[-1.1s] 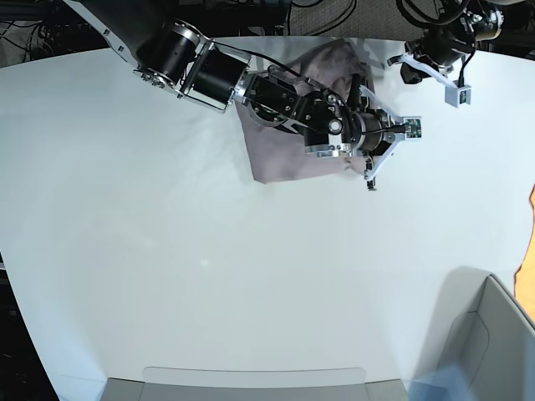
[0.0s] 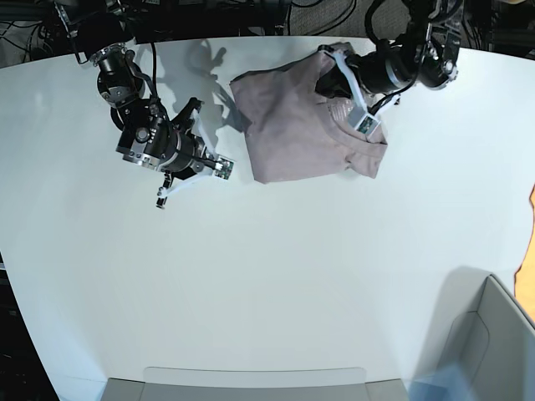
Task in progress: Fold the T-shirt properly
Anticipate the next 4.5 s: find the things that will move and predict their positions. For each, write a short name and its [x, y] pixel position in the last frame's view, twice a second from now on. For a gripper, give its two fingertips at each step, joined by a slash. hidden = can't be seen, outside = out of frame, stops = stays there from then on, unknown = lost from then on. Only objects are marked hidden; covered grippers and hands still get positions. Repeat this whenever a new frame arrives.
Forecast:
mauve T-shirt: [306, 119] [337, 144] [341, 148] [358, 163] [385, 186] [406, 195] [423, 194] [440, 192] stops
robot's left gripper: [316, 81]/[316, 80] [393, 139]/[393, 139] [351, 138]/[350, 138] [327, 105]/[327, 105] [376, 155]/[376, 155] [384, 185]/[384, 185] [425, 187]/[425, 187] [437, 110]/[437, 110] [424, 14]/[424, 14] outside
robot's right gripper: [199, 165]/[199, 166] [266, 106]/[266, 107] [192, 154]/[191, 155] [161, 142]/[161, 143] [161, 136]/[161, 136] [164, 122]/[164, 122] [167, 127]/[167, 128] [156, 58]/[155, 59] outside outside

